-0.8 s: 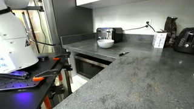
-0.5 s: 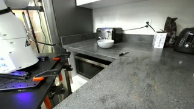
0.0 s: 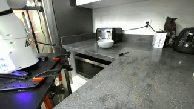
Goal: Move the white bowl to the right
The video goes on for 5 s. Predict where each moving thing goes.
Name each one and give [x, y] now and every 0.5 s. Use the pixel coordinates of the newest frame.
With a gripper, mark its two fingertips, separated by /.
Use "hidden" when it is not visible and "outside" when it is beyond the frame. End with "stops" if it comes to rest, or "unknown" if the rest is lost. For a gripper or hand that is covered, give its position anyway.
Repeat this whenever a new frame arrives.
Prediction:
white bowl: [105, 44] [105, 44] [105, 44] [105, 44] [105, 44] [117, 37] [128, 36] [134, 45] [134, 54] [132, 58] [133, 58]
gripper: outside/[73, 6] [97, 29]/[93, 29] [103, 42]/[101, 39] [106, 47]/[104, 43] [108, 47]/[107, 45] [119, 39]/[118, 39] [129, 36]/[129, 35] [133, 47]/[133, 47] [129, 57]/[130, 57] [129, 59]/[130, 55] [119, 42]/[118, 40]

